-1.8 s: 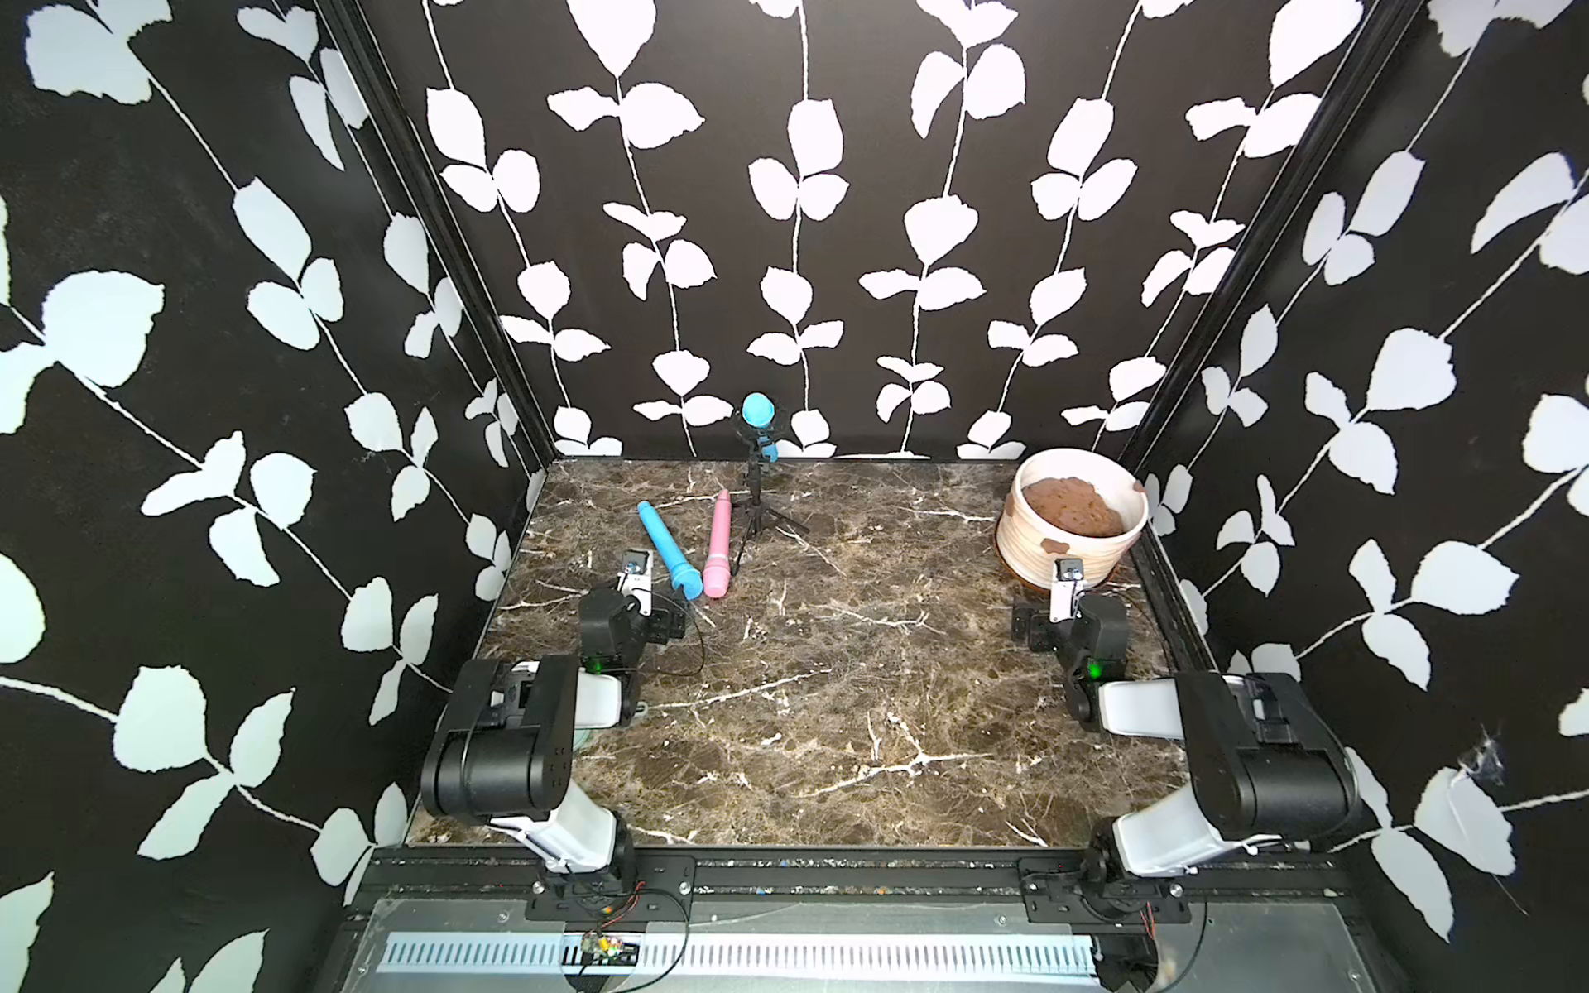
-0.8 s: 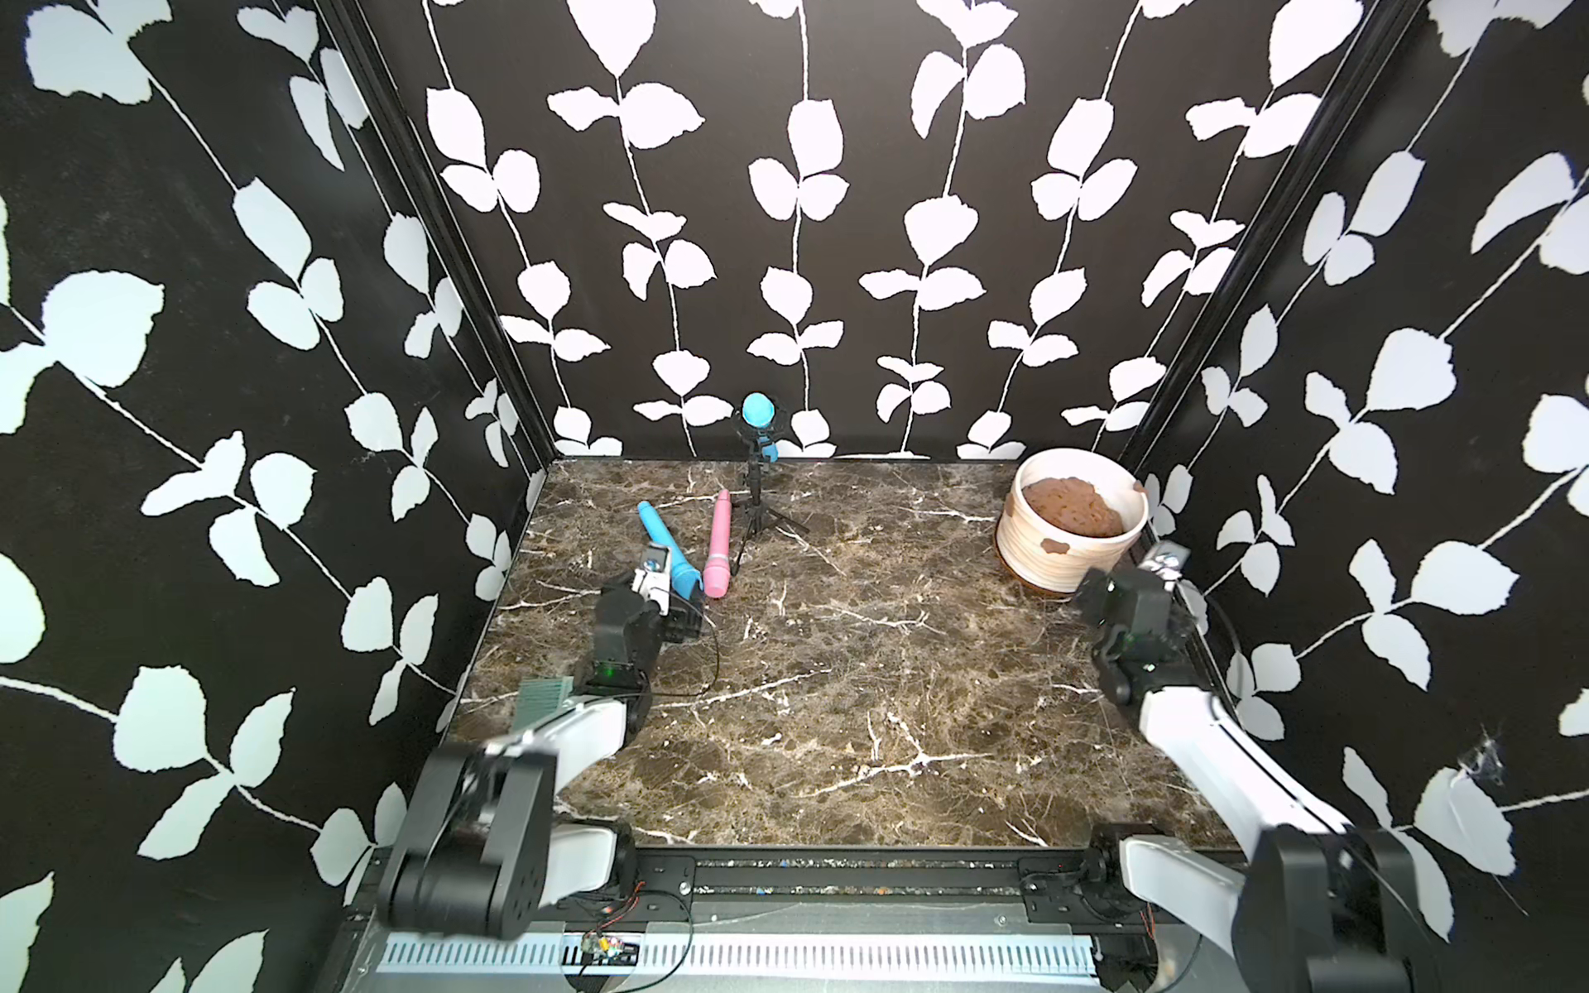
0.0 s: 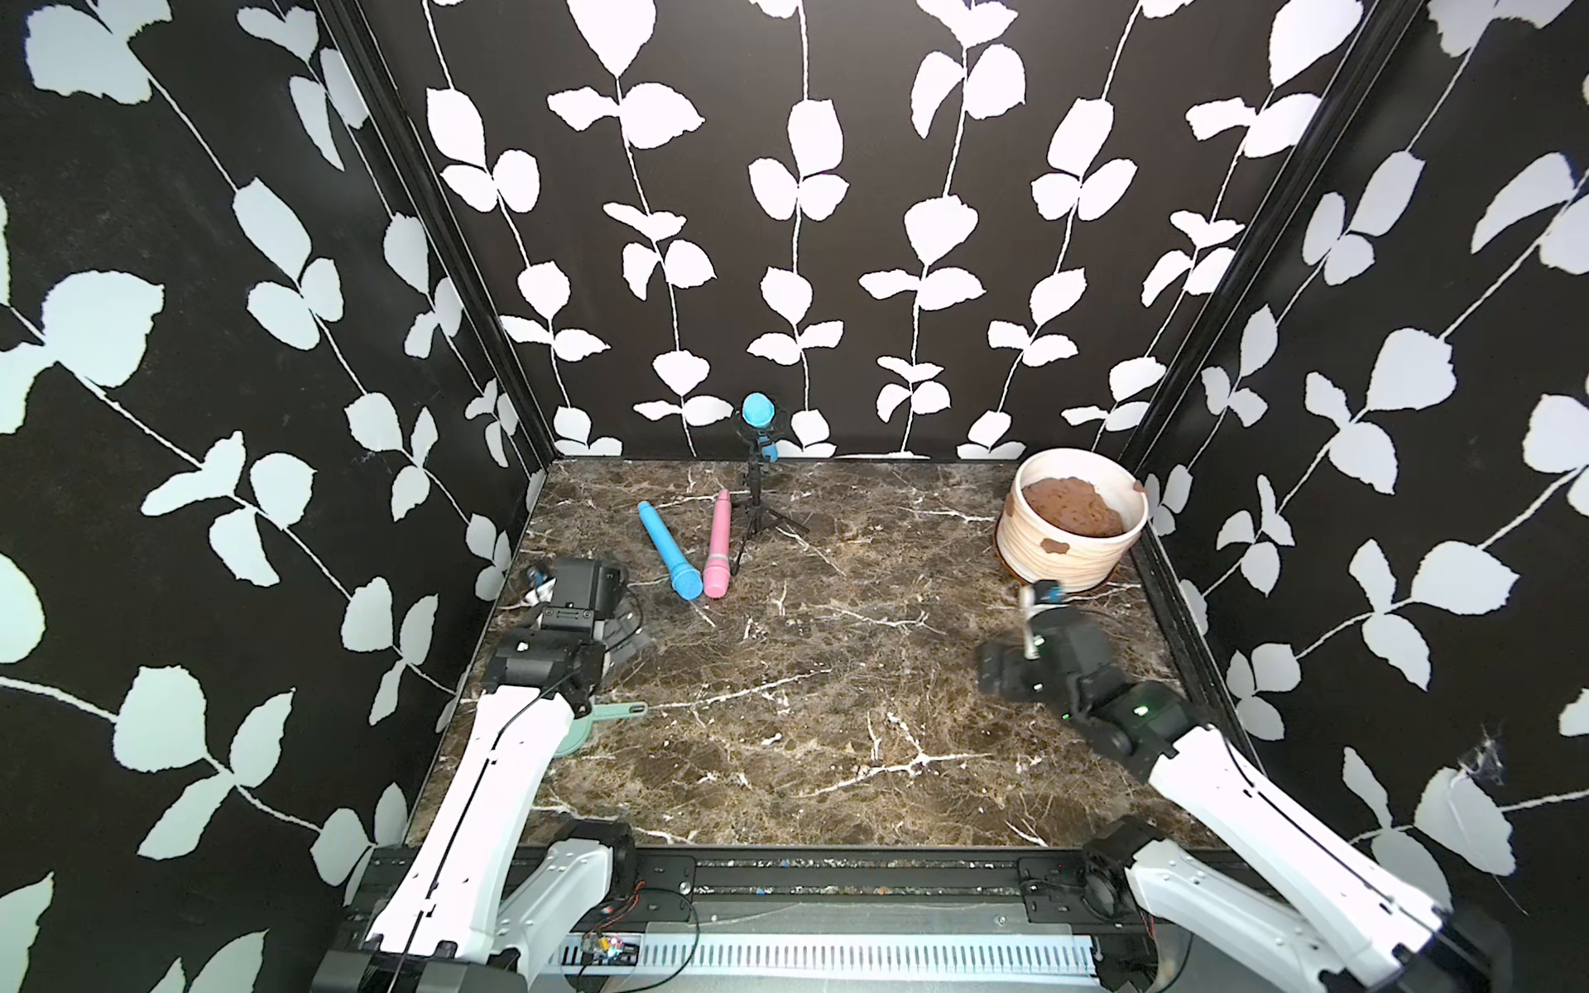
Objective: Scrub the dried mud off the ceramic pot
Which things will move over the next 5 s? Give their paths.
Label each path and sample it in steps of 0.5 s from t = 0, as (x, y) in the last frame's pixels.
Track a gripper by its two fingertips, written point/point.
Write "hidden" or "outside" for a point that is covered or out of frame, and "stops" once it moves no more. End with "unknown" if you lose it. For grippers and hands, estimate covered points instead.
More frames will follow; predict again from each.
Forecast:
teal hand brush: (569, 717) (569, 717) (569, 717) (569, 717) (595, 708) (684, 710) (721, 716) (734, 719) (809, 661) (829, 610) (814, 594)
robot's left gripper: (552, 668)/(616, 628) (480, 730)/(542, 675) (475, 743)/(528, 685) (485, 748)/(536, 691) (496, 748)/(546, 691) (516, 736)/(565, 679) (549, 709)/(596, 656) (586, 681)/(628, 632) (692, 649)/(730, 616) (781, 636)/(813, 618) (793, 615)/(810, 604)
robot's right gripper: (979, 647)/(1041, 651) (756, 749)/(782, 686) (641, 739)/(656, 677) (617, 717)/(626, 678) (632, 709)/(635, 695) (739, 729)/(744, 715) (784, 750)/(793, 721) (764, 733)/(767, 720) (851, 683)/(859, 675) (852, 649)/(861, 643) (827, 633)/(836, 628)

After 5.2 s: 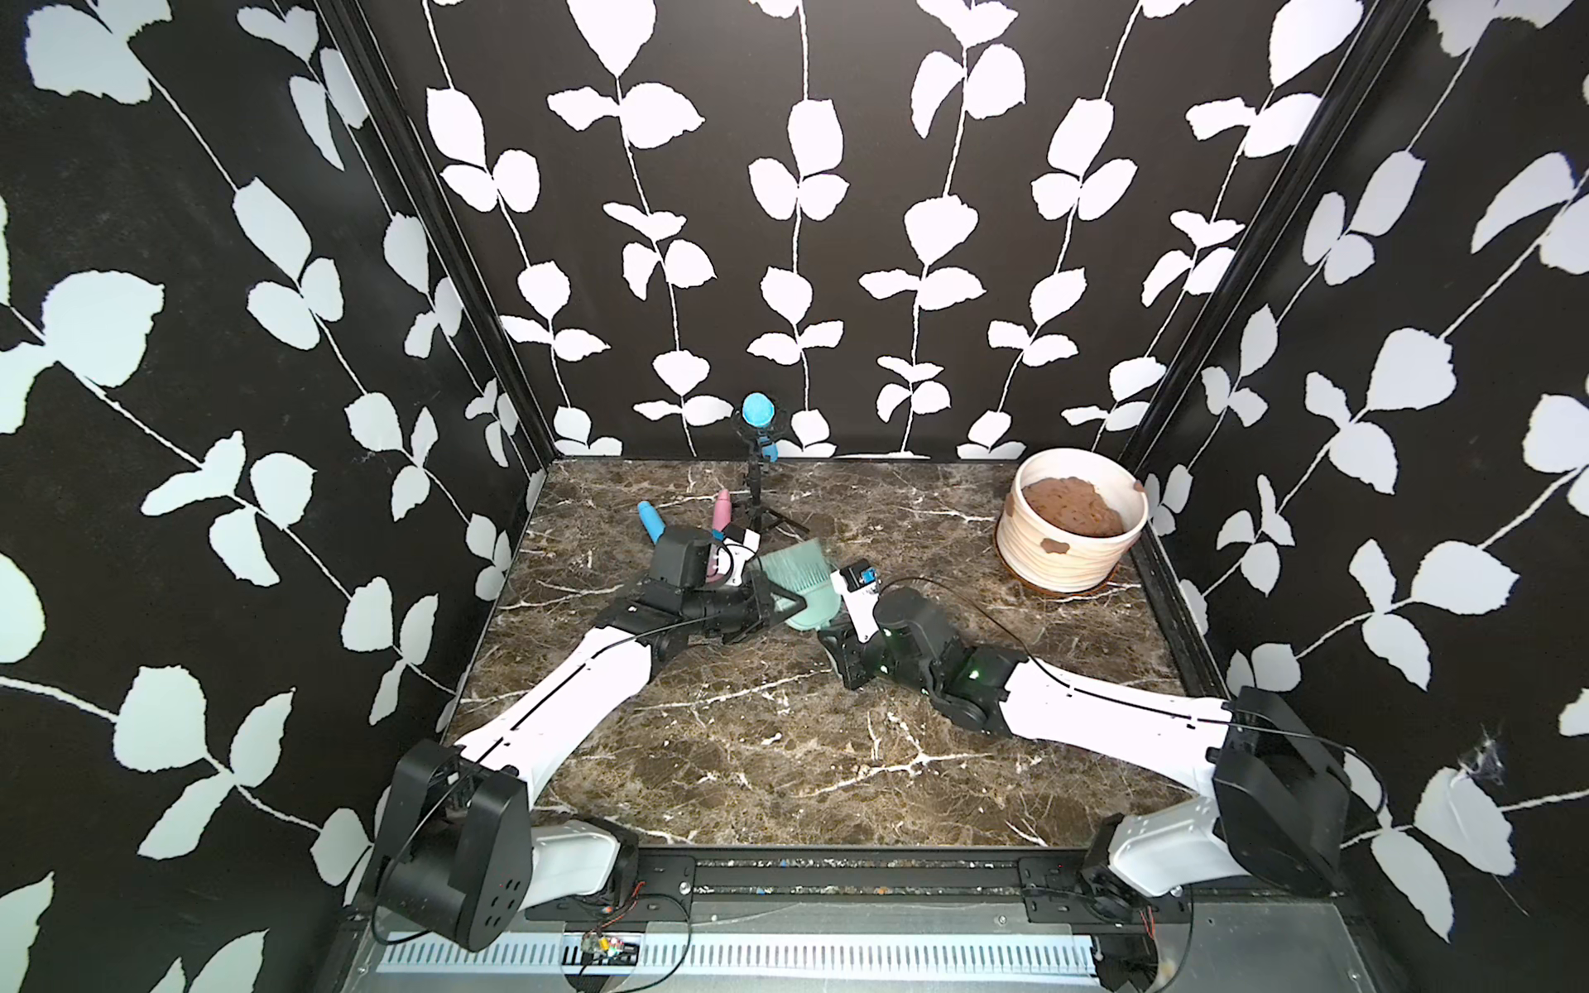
teal hand brush: (807, 591) (818, 576) (831, 549) (842, 531) (850, 532) (869, 536) (916, 541) (899, 511) (855, 498) (826, 504) (803, 567)
robot's left gripper: (802, 607)/(804, 605) (810, 593)/(812, 592) (820, 555)/(821, 553) (836, 548)/(837, 547) (845, 554)/(846, 552) (845, 583)/(854, 558) (829, 590)/(857, 570) (845, 563)/(864, 546) (852, 530)/(857, 522) (830, 530)/(832, 529) (795, 586)/(799, 586)
robot's right gripper: (818, 634)/(827, 629) (836, 618)/(878, 615) (872, 620)/(881, 643) (881, 557)/(876, 574) (883, 559)/(883, 565) (901, 561)/(901, 563) (939, 562)/(941, 563) (922, 538)/(923, 541) (880, 534)/(880, 536) (891, 517)/(921, 531) (963, 505)/(1008, 502)

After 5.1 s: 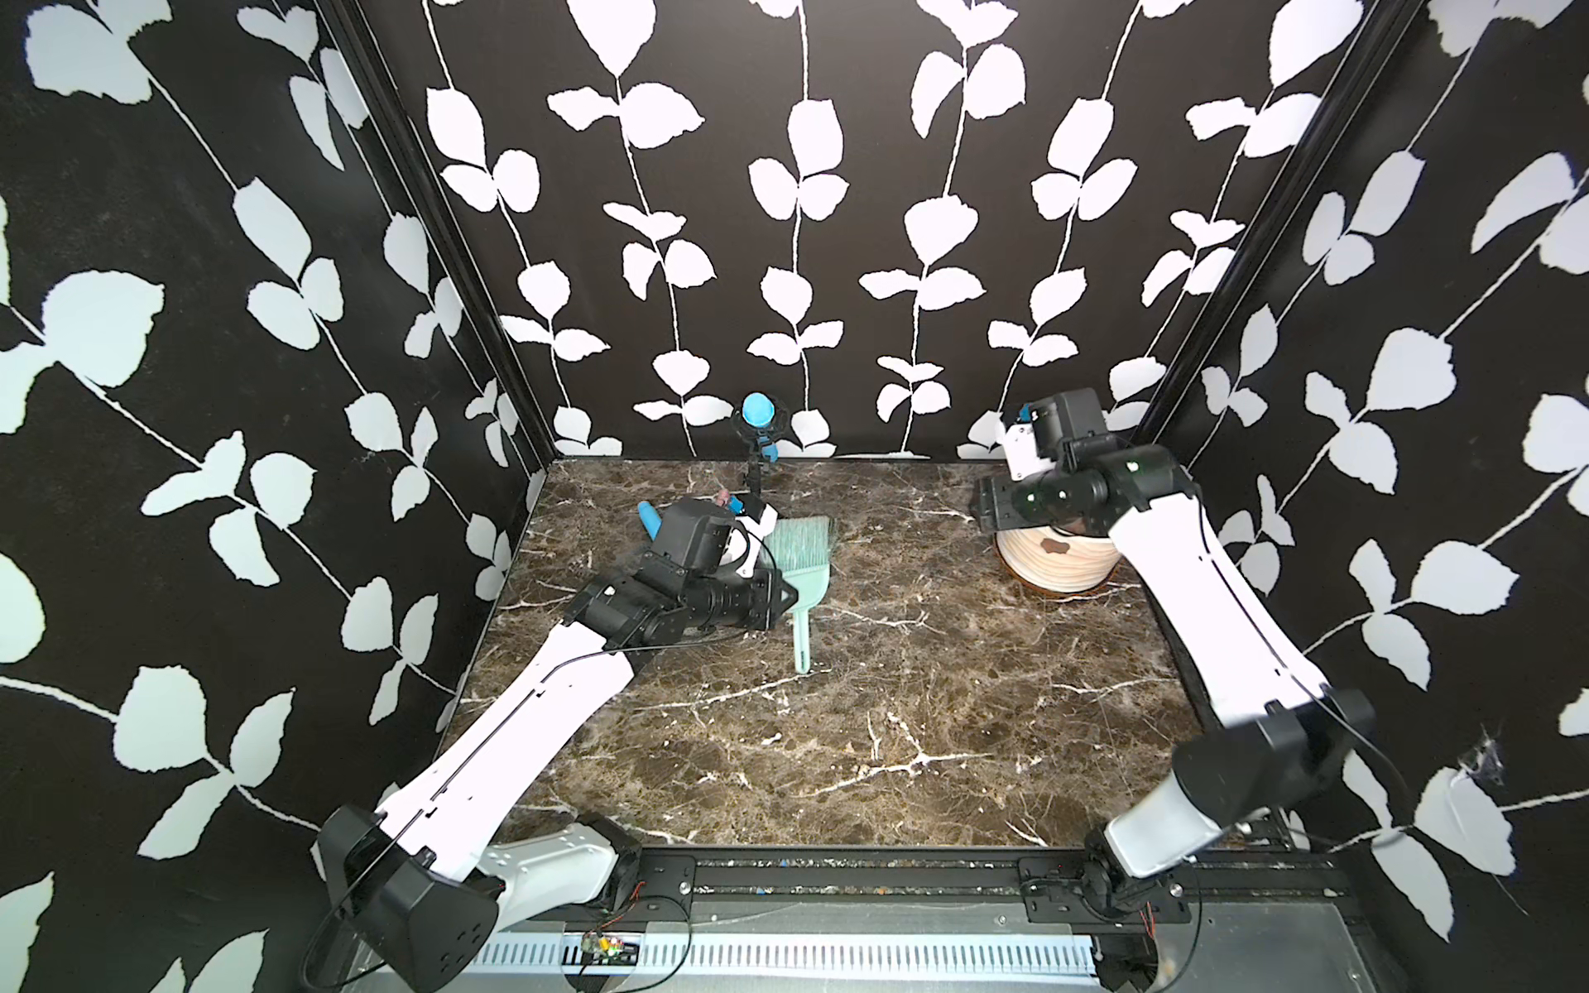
teal hand brush: (799, 576) (775, 596) (770, 601) (745, 593) (703, 583) (724, 571) (766, 553) (809, 487) (814, 472) stops
cream ceramic pot with soil: (1070, 519) (1070, 519) (1070, 519) (1012, 533) (904, 559) (871, 581) (864, 589) stops
robot's left gripper: (791, 594)/(794, 595) (761, 612)/(765, 613) (755, 617)/(760, 618) (753, 615)/(757, 616) (693, 602)/(699, 602) (687, 611)/(692, 612) (751, 593)/(754, 593) (813, 520)/(815, 519) (823, 504)/(823, 503) stops
robot's right gripper: (972, 506)/(1016, 503) (1009, 510)/(1044, 500) (1020, 530)/(1041, 522) (1006, 530)/(1011, 527) (894, 593)/(894, 589) (860, 640)/(859, 632) (856, 633)/(874, 567) (854, 576)/(868, 584) (873, 515)/(858, 528) (850, 509)/(841, 516) (854, 502)/(846, 509)

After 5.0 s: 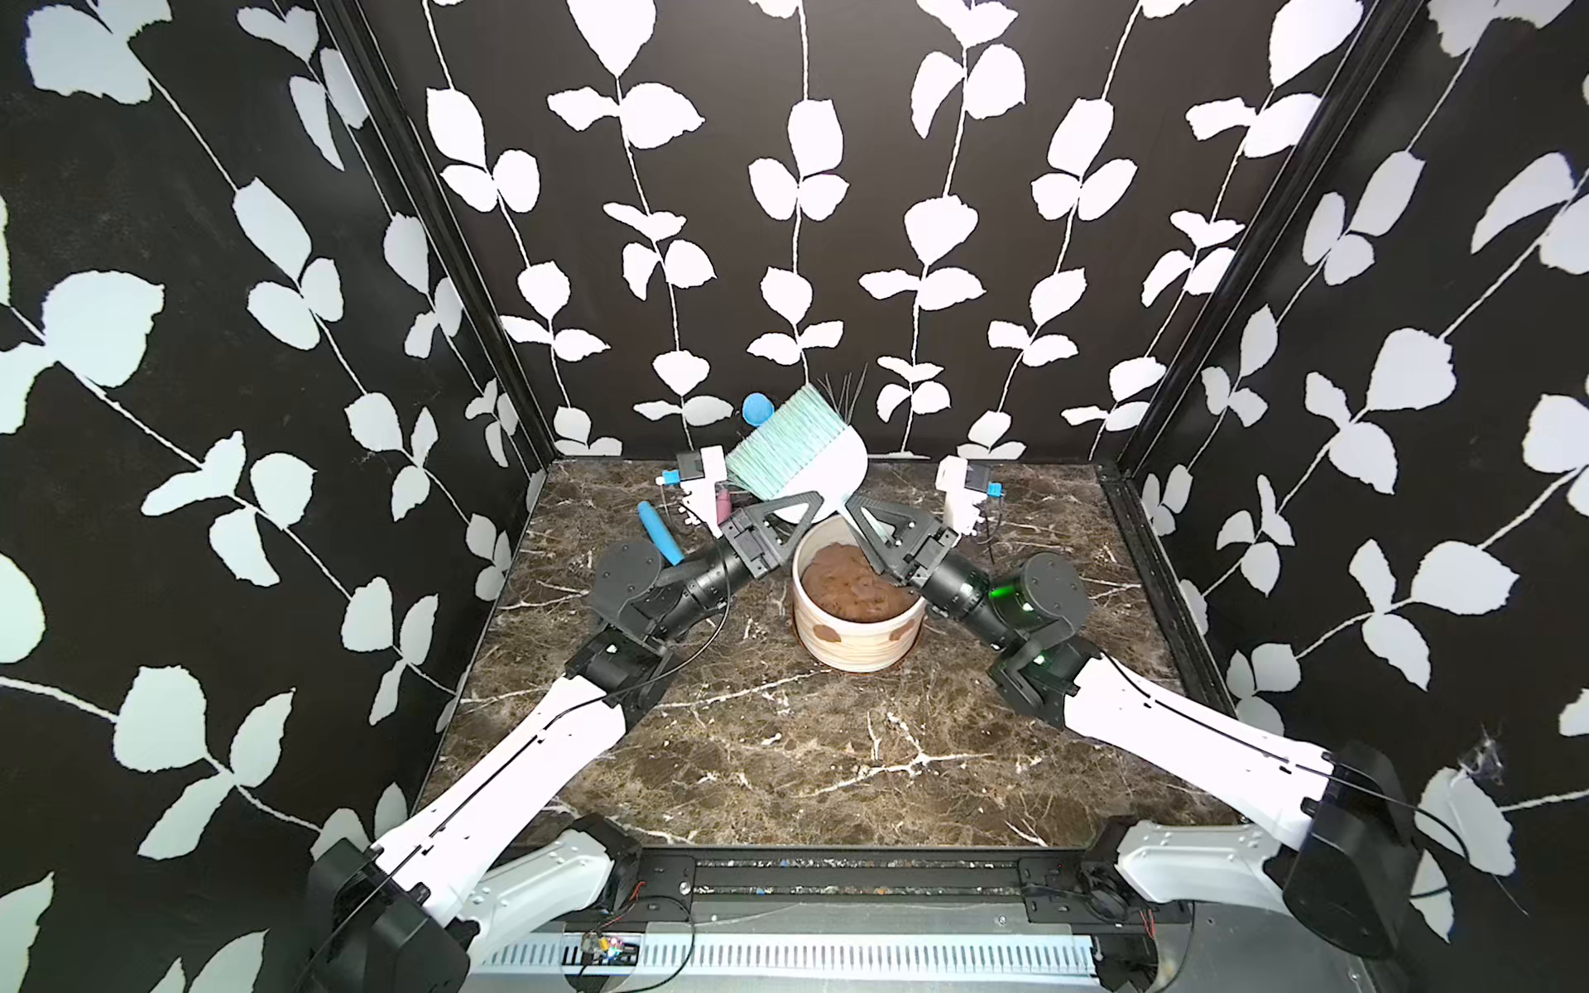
teal hand brush: (807, 462) (811, 465) (814, 482) (929, 573) (962, 648) (932, 631) (910, 646) (915, 656) (901, 629) (938, 578) (1017, 550)
robot's left gripper: (818, 499)/(818, 498) (820, 497)/(820, 496) (812, 538)/(827, 521) (737, 571)/(795, 580) (729, 601)/(783, 636) (720, 599)/(774, 637) (724, 602)/(777, 640) (721, 601)/(775, 638) (718, 601)/(773, 636) (744, 582)/(794, 615) (831, 552)/(849, 600)
robot's right gripper: (854, 502)/(846, 509) (849, 504)/(848, 506) (857, 516)/(857, 517) (994, 597)/(997, 595) (985, 661)/(987, 656) (967, 643)/(968, 639) (942, 653)/(943, 648) (960, 674)/(961, 669) (955, 627)/(957, 622) (917, 586)/(920, 583) (1059, 571)/(1064, 569)

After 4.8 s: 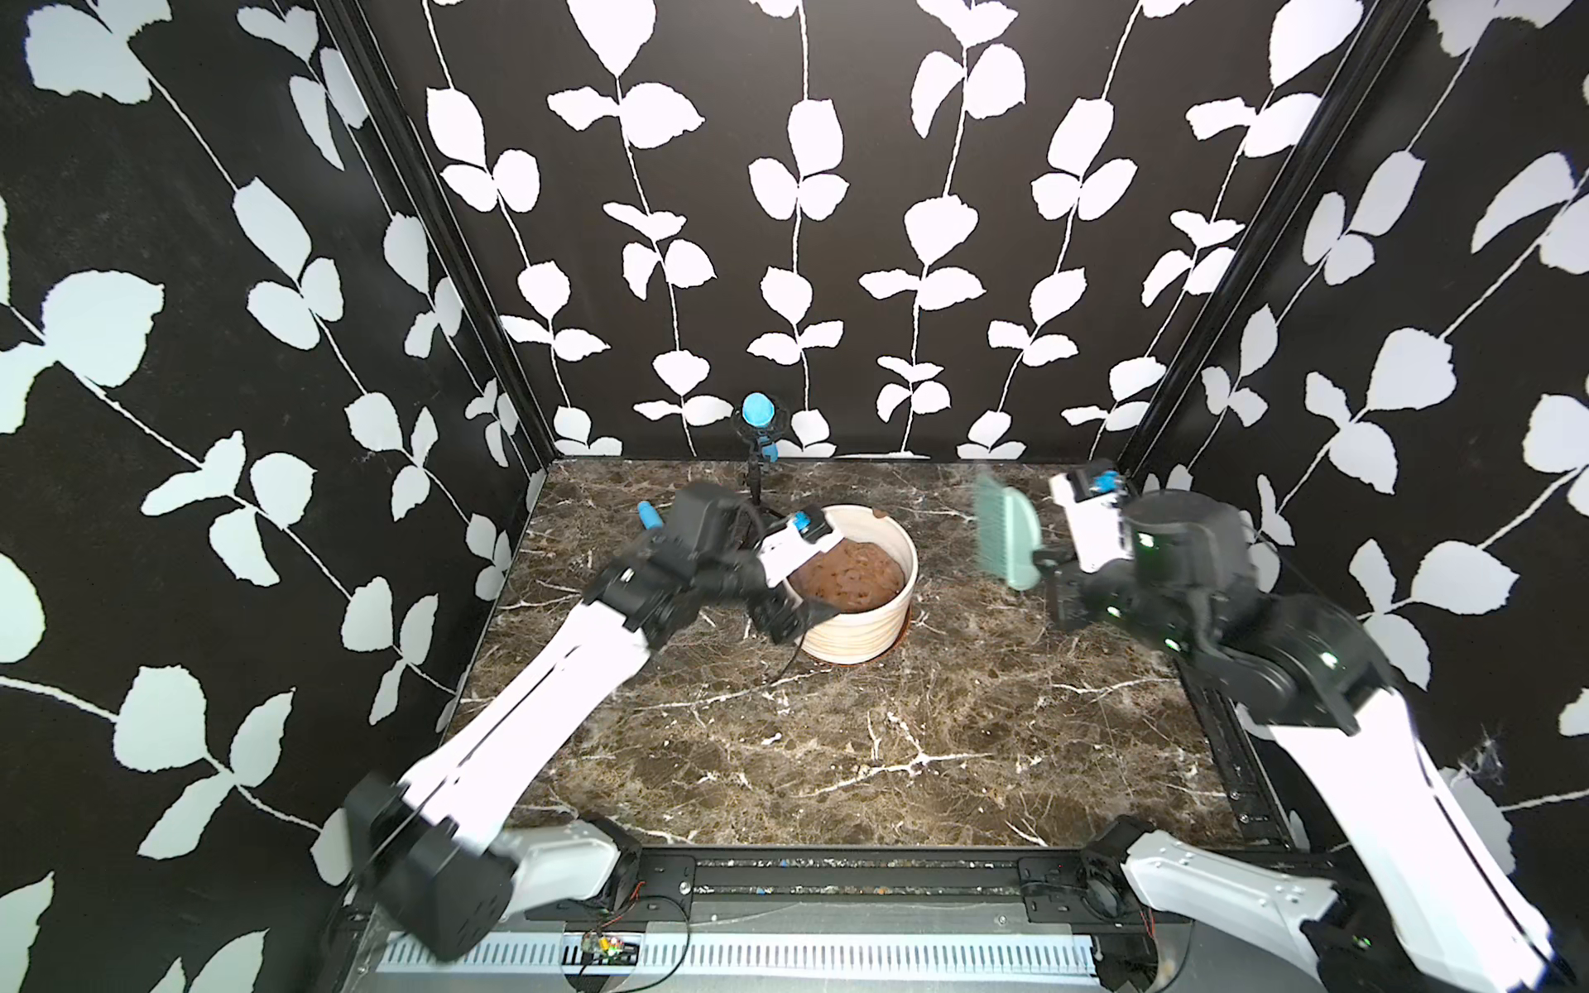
teal hand brush: (1013, 539) (1023, 566) (1007, 575) (998, 593) (966, 635) (920, 648) (891, 623) (871, 645) (979, 554) (1010, 534) (1006, 531)
robot's left gripper: (809, 552)/(836, 608) (839, 584)/(850, 618) (857, 620)/(858, 623) (873, 609)/(875, 612) (898, 600)/(903, 603) (888, 553)/(936, 581) (718, 545)/(788, 565) (724, 578)/(787, 610) (840, 601)/(855, 665) (860, 615)/(865, 640) (876, 630)/(878, 633)
robot's right gripper: (1031, 556)/(1035, 555) (1045, 583)/(1050, 582) (1023, 590)/(1028, 589) (1048, 601)/(1052, 599) (1003, 704)/(1003, 699) (962, 653)/(962, 648) (931, 628)/(931, 623) (917, 650)/(917, 645) (1029, 588)/(1033, 584) (1047, 583)/(1052, 580) (1043, 579)/(1048, 576)

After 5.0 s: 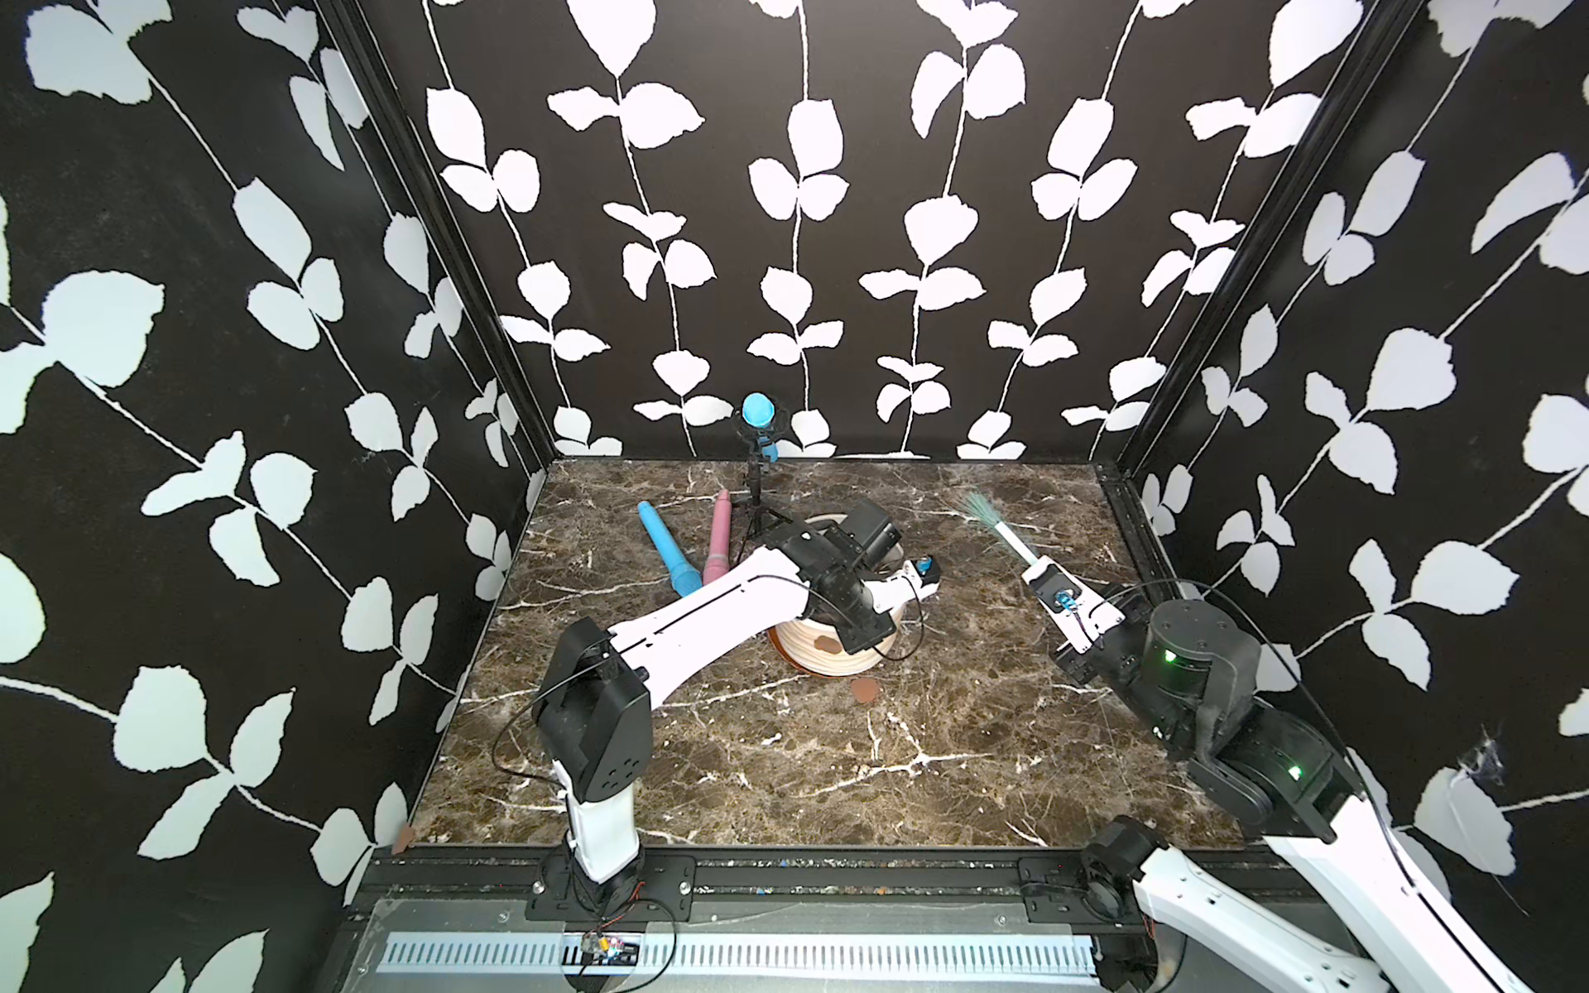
teal hand brush: (1006, 531) (1043, 586) (941, 690) (926, 618) (878, 622) (901, 603) (966, 569) (999, 555) (995, 562) (947, 636) (904, 636)
cream ceramic pot with soil: (834, 596) (827, 596) (824, 591) (824, 591) (824, 591) (824, 591) (824, 591) (824, 591) (813, 591) (799, 592) (796, 593)
robot's left gripper: (879, 629)/(880, 632) (894, 597)/(897, 599) (894, 573)/(905, 575) (838, 521)/(906, 531) (674, 591)/(747, 605) (747, 593)/(794, 641) (851, 603)/(861, 646) (852, 607)/(860, 632) (858, 613)/(860, 617) (854, 583)/(858, 584) (866, 558)/(899, 557)
robot's right gripper: (1044, 579)/(1048, 576) (1065, 617)/(1069, 614) (987, 699)/(988, 694) (963, 626)/(964, 621) (915, 620)/(915, 615) (955, 620)/(957, 615) (1041, 587)/(1045, 584) (1031, 592)/(1035, 588) (1032, 595)/(1036, 591) (985, 669)/(986, 664) (946, 651)/(947, 646)

